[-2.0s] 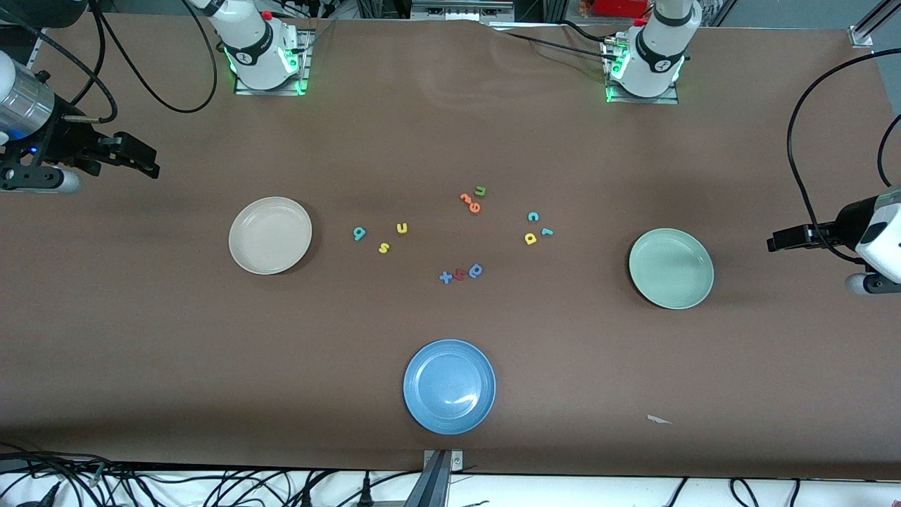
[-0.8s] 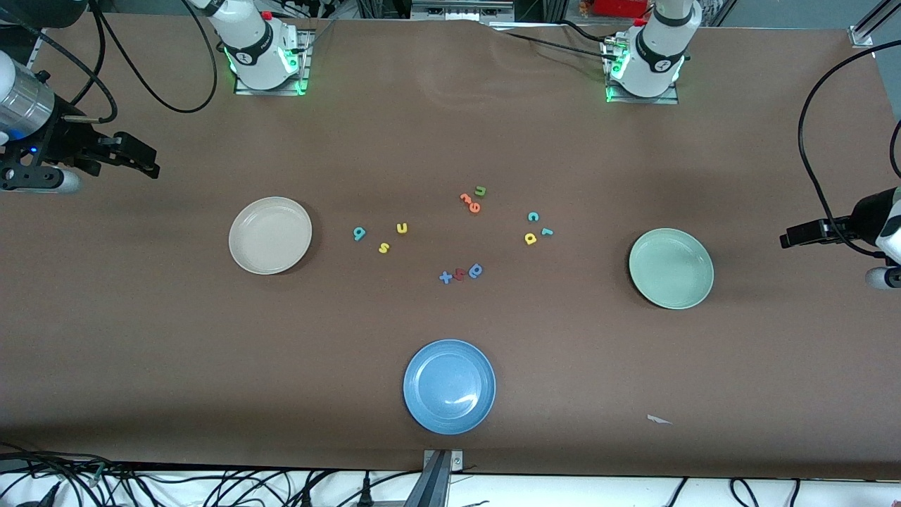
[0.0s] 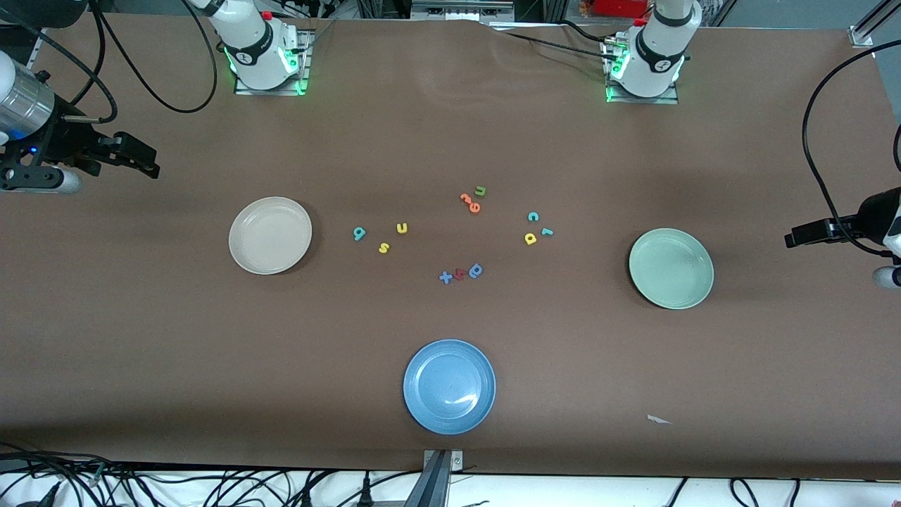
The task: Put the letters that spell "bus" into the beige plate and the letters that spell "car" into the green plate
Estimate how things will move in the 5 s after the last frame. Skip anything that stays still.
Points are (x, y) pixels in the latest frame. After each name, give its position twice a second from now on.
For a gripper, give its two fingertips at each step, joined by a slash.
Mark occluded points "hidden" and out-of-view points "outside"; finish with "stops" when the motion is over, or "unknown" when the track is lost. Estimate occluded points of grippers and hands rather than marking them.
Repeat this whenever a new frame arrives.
robot's left gripper: (788, 241)/(836, 236) (787, 241)/(836, 236) (786, 241)/(835, 236) (784, 241)/(833, 236) (776, 240)/(825, 236) (768, 238)/(817, 234) (767, 237)/(816, 234) (720, 239)/(762, 235) (628, 255)/(669, 242) (552, 259)/(587, 241) (528, 261)/(556, 243)
robot's right gripper: (102, 172)/(156, 174) (102, 172)/(156, 174) (102, 172)/(156, 174) (102, 172)/(156, 174) (102, 172)/(156, 174) (102, 172)/(156, 174) (102, 172)/(156, 174) (103, 172)/(157, 174) (118, 175)/(171, 176) (210, 211)/(257, 215) (284, 221)/(327, 225)

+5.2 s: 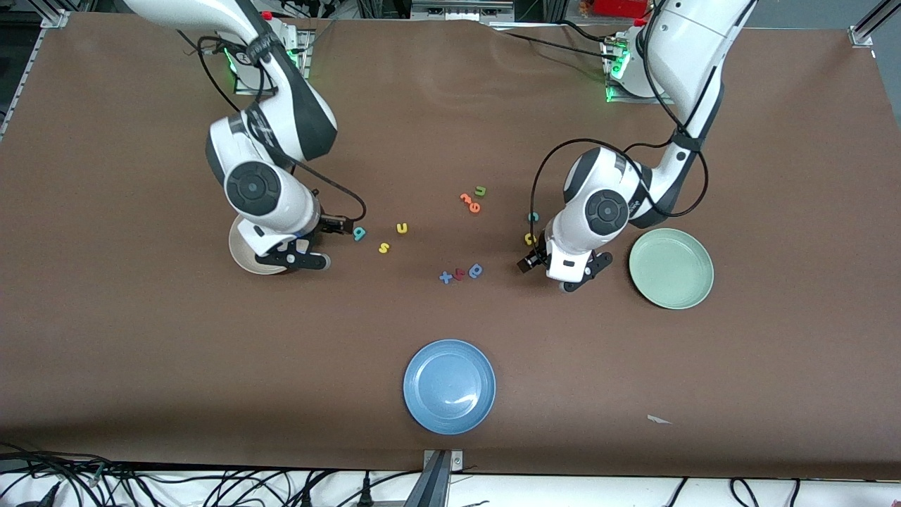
yellow letter a: (529, 238) hidden hidden hidden hidden hidden hidden hidden hidden hidden (656, 270)
robot's left gripper: (525, 264)/(550, 246) (516, 249)/(536, 234) (518, 249)/(536, 235) (520, 247)/(535, 235) (523, 246)/(530, 239) (541, 260)/(549, 253) (617, 263)/(627, 257) (651, 266)/(662, 261) (647, 275)/(672, 263) (613, 277)/(644, 258) (554, 251)/(581, 231)
robot's right gripper: (298, 226)/(340, 230) (321, 230)/(357, 234) (341, 218)/(370, 227) (344, 223)/(364, 234) (347, 223)/(363, 233) (350, 225)/(366, 234) (352, 227)/(366, 235) (353, 228)/(365, 235) (355, 230)/(364, 235) (349, 228)/(359, 233) (300, 227)/(311, 231)

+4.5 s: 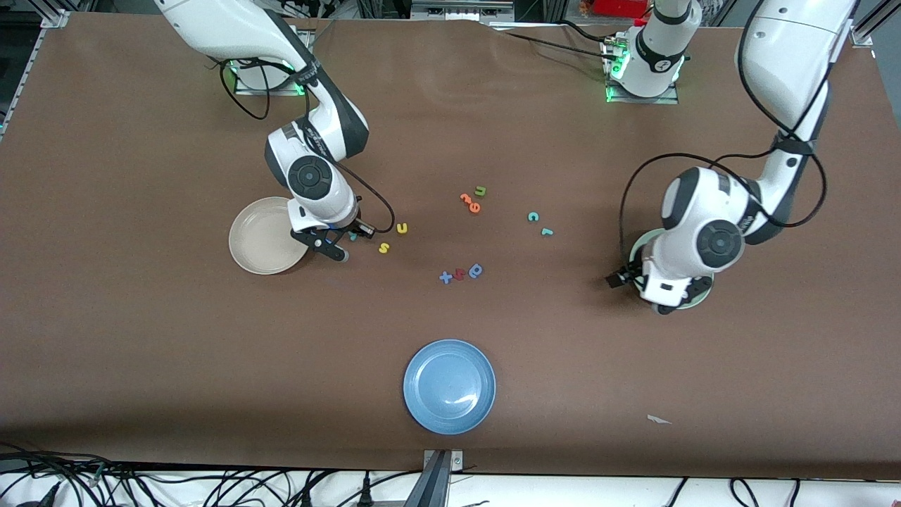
teal letter b: (355, 235) hidden hidden (290, 232) (290, 232) (290, 232) (290, 232) (290, 232) hidden hidden hidden
robot's left gripper: (614, 277)/(646, 258) (555, 252)/(582, 232) (523, 228)/(550, 214) (520, 220)/(544, 209) (525, 219)/(539, 213) (527, 219)/(536, 215) (545, 243)/(554, 238) (627, 261)/(637, 256) (661, 257)/(672, 253) (655, 263)/(682, 254) (610, 261)/(634, 250)
robot's right gripper: (350, 228)/(359, 233) (301, 227)/(312, 231) (277, 227)/(288, 230) (270, 225)/(298, 231) (311, 229)/(344, 240) (357, 242)/(380, 255) (365, 243)/(385, 255) (373, 241)/(391, 252) (379, 246)/(386, 250) (358, 239)/(366, 243) (292, 234)/(301, 236)

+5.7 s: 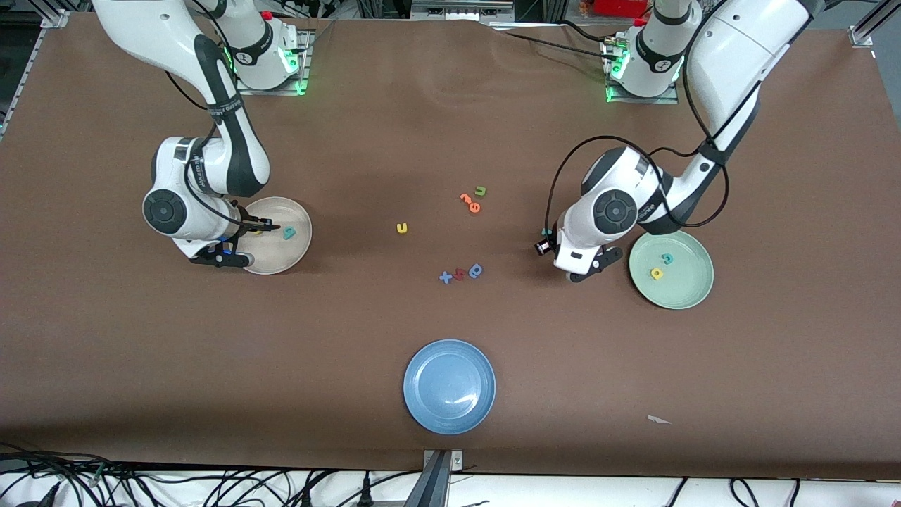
teal letter r: (546, 231) hidden hidden hidden hidden hidden hidden (683, 259) (672, 268) stops
robot's left gripper: (542, 247)/(562, 235) (537, 242)/(555, 232) (537, 239)/(554, 229) (540, 237)/(552, 230) (543, 236)/(547, 233) (544, 236)/(547, 234) (585, 257)/(588, 255) (673, 263)/(676, 261) (677, 264)/(689, 259) (692, 277)/(730, 264) (741, 274)/(785, 258)
robot's right gripper: (248, 225)/(265, 227) (276, 224)/(313, 228) (352, 219)/(389, 218) (384, 227)/(406, 224) (388, 228)/(409, 226) (389, 229)/(406, 228) (392, 231)/(405, 230) (394, 231)/(404, 230) (376, 229)/(386, 228) (302, 232)/(312, 229) (271, 221)/(281, 218)

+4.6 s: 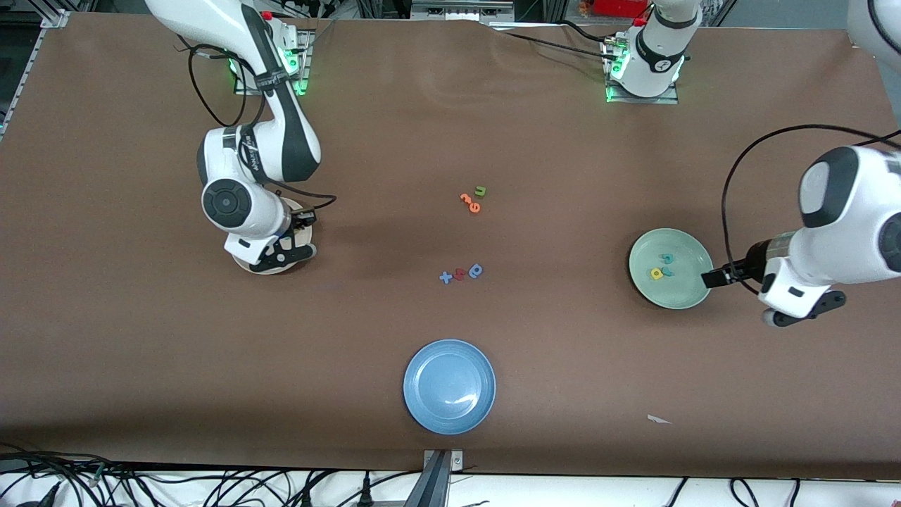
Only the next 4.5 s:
robot's left gripper: (706, 277)/(746, 262) (751, 271)/(796, 257) (737, 265)/(789, 257) (762, 253)/(814, 247) (745, 242)/(794, 236) (751, 236)/(802, 230) (761, 237)/(812, 230) stops
robot's right gripper: (288, 228)/(299, 226) (269, 221)/(279, 218) (258, 224)/(289, 215) (258, 226)/(296, 216) (242, 223)/(287, 210) (182, 207)/(232, 193) (153, 185)/(205, 178) (95, 164)/(154, 162) stops

